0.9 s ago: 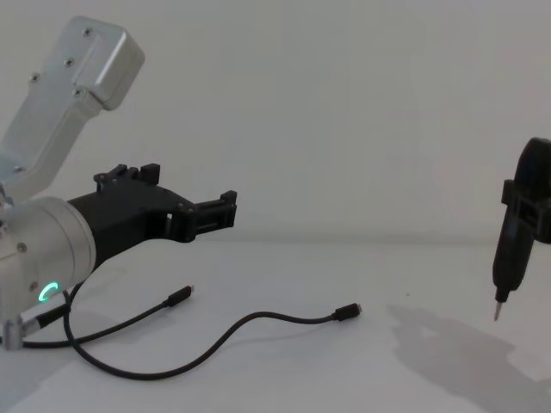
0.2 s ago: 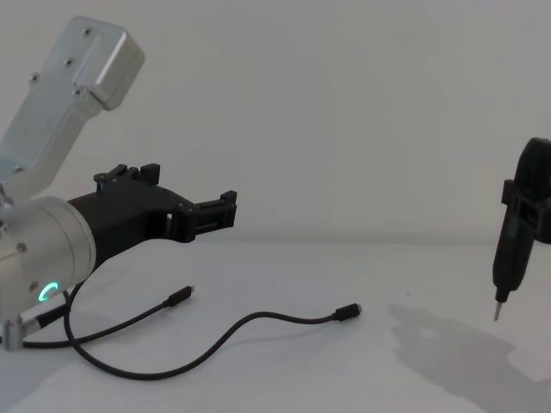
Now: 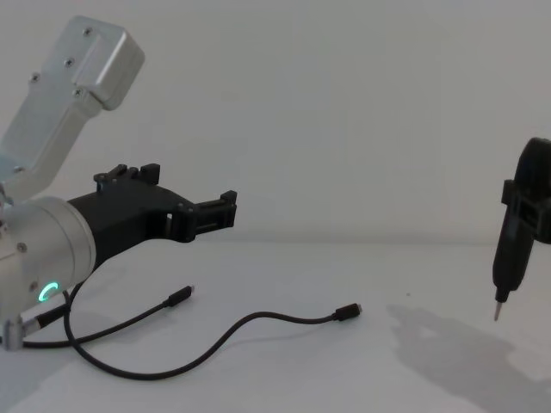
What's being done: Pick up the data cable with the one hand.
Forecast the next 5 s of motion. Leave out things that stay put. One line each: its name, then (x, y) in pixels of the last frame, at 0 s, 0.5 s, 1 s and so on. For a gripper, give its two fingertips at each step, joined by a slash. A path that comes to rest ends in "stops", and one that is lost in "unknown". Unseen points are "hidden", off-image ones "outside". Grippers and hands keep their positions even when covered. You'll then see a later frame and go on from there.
black voltage tester pen: (521, 221) (521, 221) (521, 221) (521, 221) (521, 221) (521, 221) (521, 220) (520, 220) (518, 218) (480, 214) (433, 223)
left gripper: (229, 202)/(151, 175) (229, 202)/(151, 175) (238, 219)/(163, 190) (257, 253)/(189, 219) (263, 297)/(204, 259) (274, 315)/(218, 277) (284, 327)/(234, 291) (294, 339)/(250, 306) (294, 342)/(266, 319) (282, 334)/(275, 329) (282, 334)/(275, 329)
right gripper: (509, 193)/(538, 188) (509, 193)/(538, 188) (509, 193)/(538, 188) (509, 193)/(538, 188) (509, 193)/(538, 188) (509, 193)/(538, 188) (508, 192)/(538, 188) (508, 191)/(537, 187) (506, 189)/(536, 185) (468, 188)/(499, 184) (420, 196)/(449, 193)

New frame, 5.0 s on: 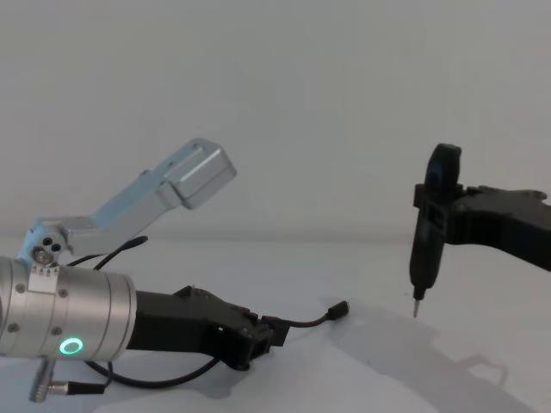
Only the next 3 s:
black voltage tester pen: (433, 223) (404, 219) (381, 218) (362, 218) (354, 218) stops
right gripper: (420, 196)/(449, 193) (391, 195)/(419, 190) (368, 194)/(395, 189) (349, 194)/(376, 189) (342, 195)/(367, 190) (344, 196)/(369, 191) (346, 198)/(371, 193)

